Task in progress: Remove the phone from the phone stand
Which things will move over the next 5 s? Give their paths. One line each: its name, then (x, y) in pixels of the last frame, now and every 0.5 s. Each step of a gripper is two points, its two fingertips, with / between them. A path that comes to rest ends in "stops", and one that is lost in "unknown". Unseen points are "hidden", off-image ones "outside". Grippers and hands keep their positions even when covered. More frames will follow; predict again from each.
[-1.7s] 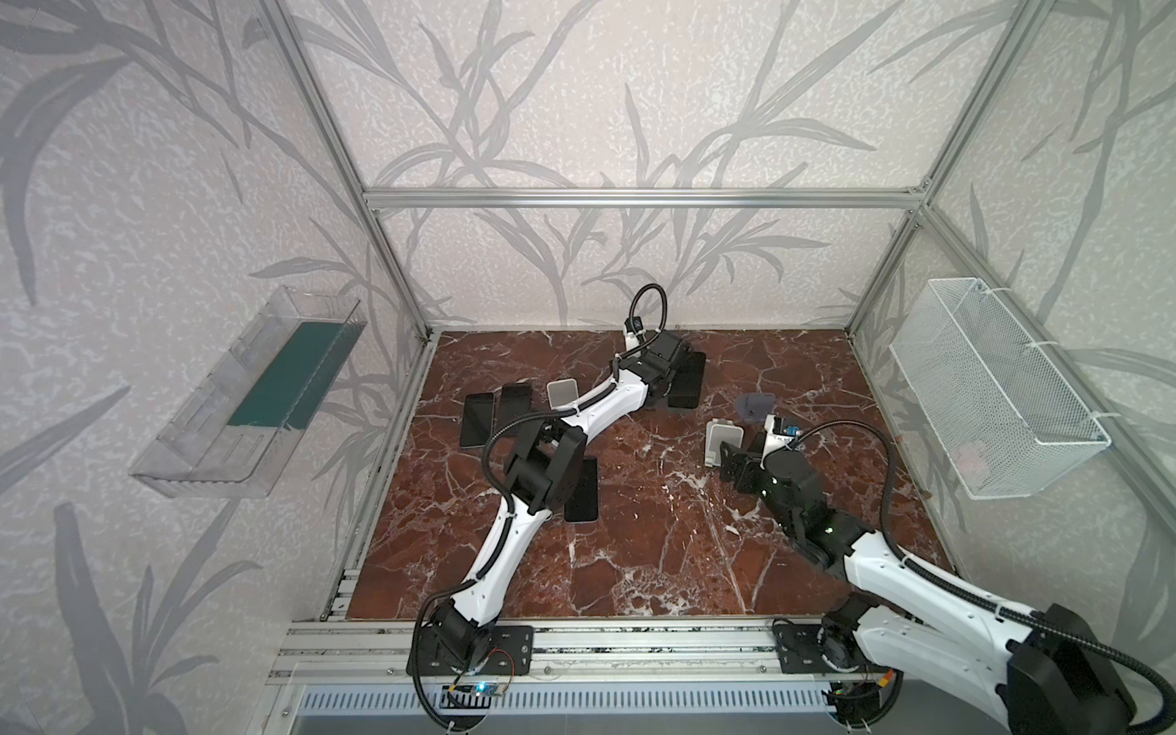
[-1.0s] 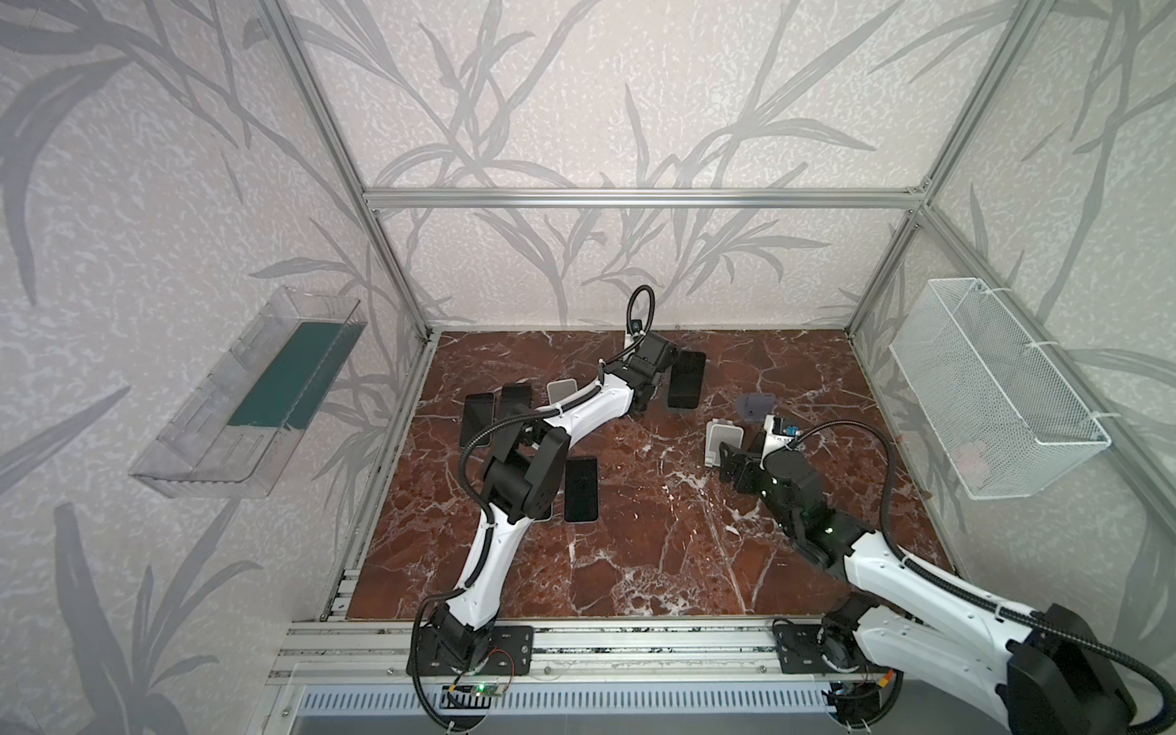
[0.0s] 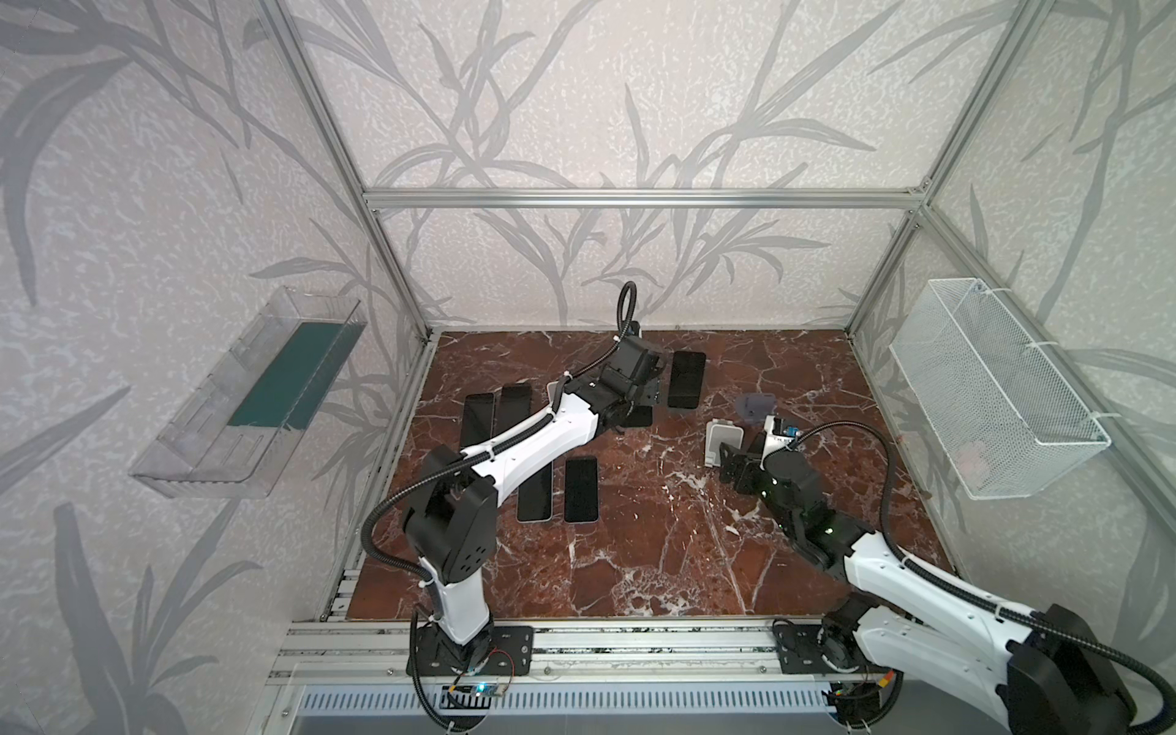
black phone with pale edge: (636, 397) (630, 460) (627, 490) stops
robot's left gripper: (622, 374)/(654, 376) (620, 434)/(652, 439) (618, 466)/(648, 471) (618, 474)/(649, 478) (615, 473)/(645, 476) stops

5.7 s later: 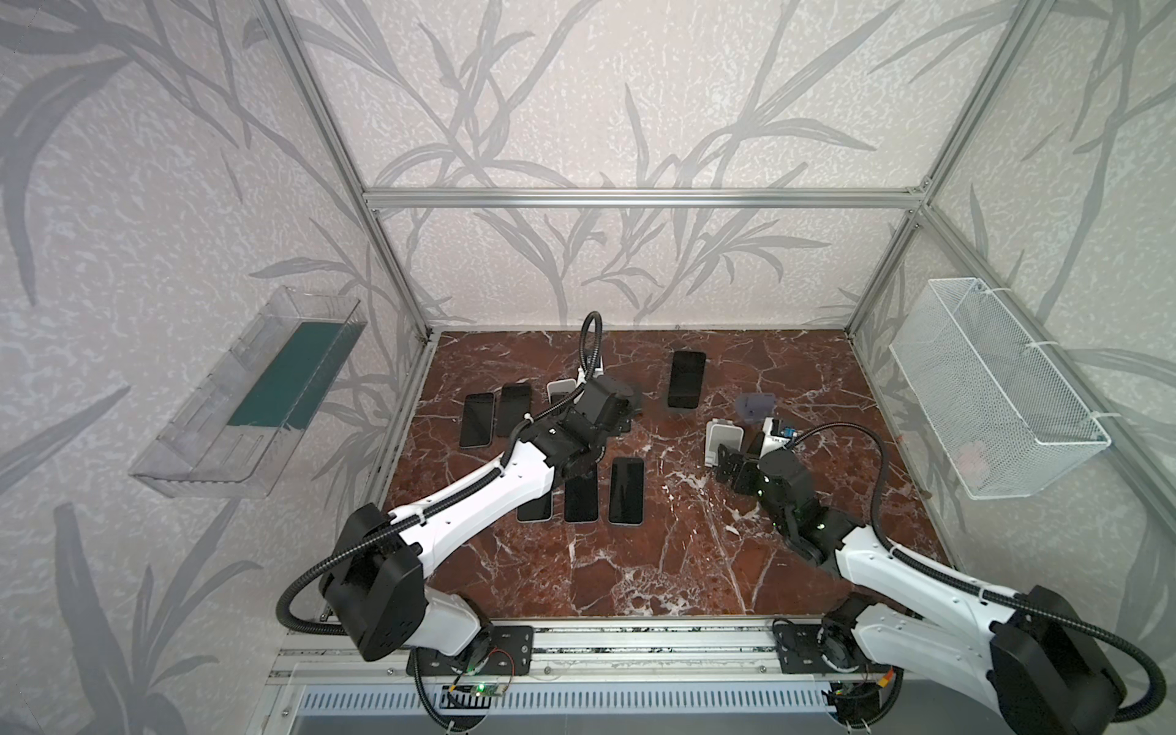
robot's left gripper: (572, 396)/(618, 397) (551, 406)/(597, 401) (543, 409)/(589, 399) (544, 410)/(588, 400) (537, 401)/(582, 389) (531, 395)/(573, 383) (525, 392)/(561, 377) (527, 394)/(559, 377) stops
robot's right gripper: (721, 446)/(762, 454) (728, 450)/(770, 460) (729, 452)/(770, 462) (730, 451)/(774, 459) (716, 421)/(762, 422) (673, 368)/(715, 369) (667, 356)/(709, 361) (672, 345)/(712, 351) (669, 350)/(706, 356) (668, 352)/(697, 354) (667, 338)/(697, 339)

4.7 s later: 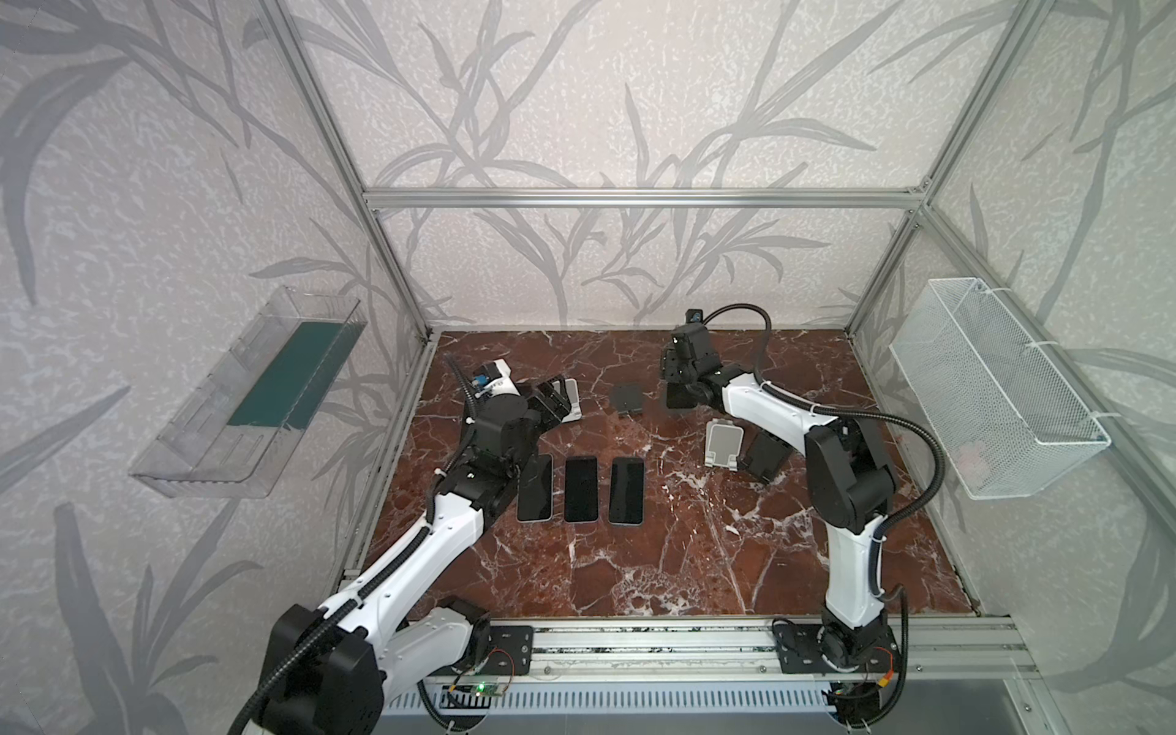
black phone: (682, 379) (682, 371) (676, 435) (676, 463) (676, 491) (675, 502) (672, 496) (669, 490) stops
robot's left gripper: (533, 394)/(560, 377) (536, 395)/(562, 379) (540, 395)/(564, 379) (542, 395)/(565, 378) (548, 398)/(571, 382) (549, 397)/(572, 381) (553, 398)/(574, 382) stops
robot's right gripper: (667, 353)/(696, 354) (667, 344)/(697, 344) (659, 412)/(689, 409) (659, 444)/(688, 441) (653, 463)/(681, 463) (648, 475)/(678, 474) (650, 459)/(680, 462) (650, 455)/(681, 458) (649, 453)/(681, 456) (645, 457)/(681, 459) (702, 459)/(736, 465)

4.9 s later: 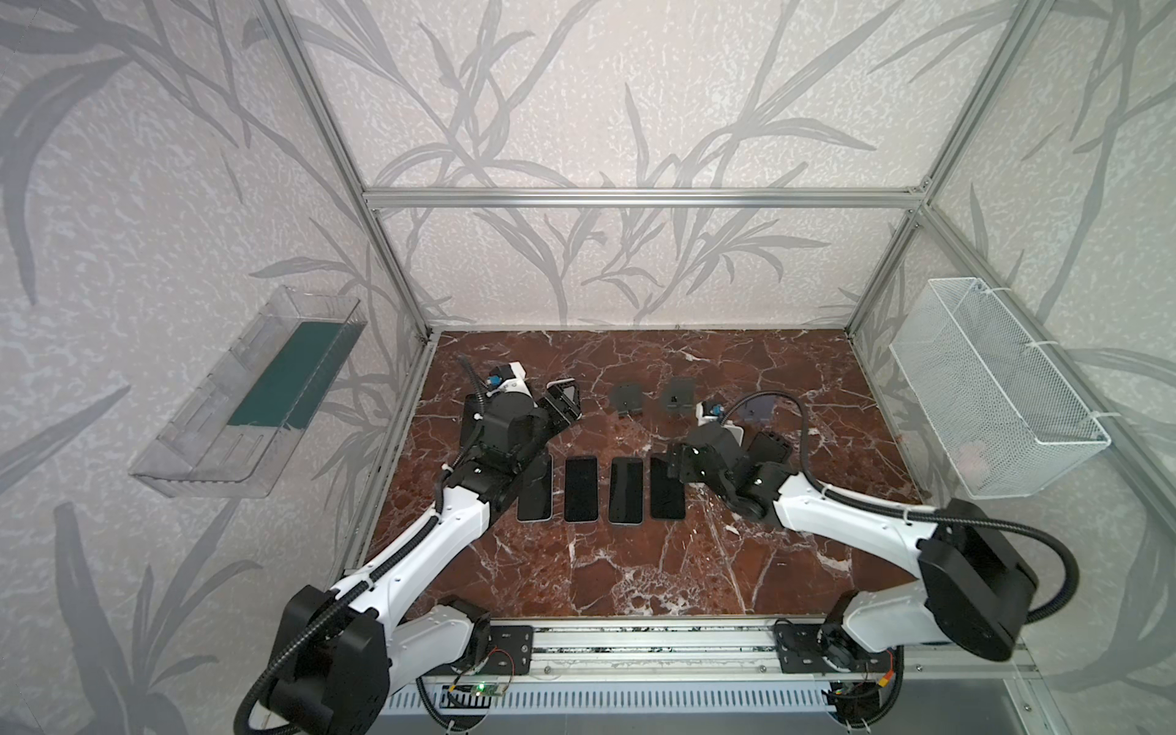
black phone stand: (768, 452) (768, 452) (767, 452) (765, 445) (773, 434) (777, 427) stops
robot's left gripper: (557, 399)/(578, 384) (567, 405)/(589, 392) (567, 406)/(589, 392) (567, 405)/(589, 392) (560, 402)/(585, 390) (514, 378)/(560, 367) (445, 393)/(501, 376) (461, 447)/(509, 442) (452, 436)/(497, 427) (462, 427)/(506, 421) (463, 427)/(506, 421)
robot's right gripper: (669, 446)/(706, 448) (742, 477)/(765, 486) (747, 478)/(748, 479) (756, 456)/(757, 457) (761, 441)/(764, 443) (778, 401)/(807, 418) (768, 435)/(811, 437) (762, 457)/(808, 449) (762, 435)/(806, 433) (758, 426)/(801, 423) (756, 429)/(798, 424)

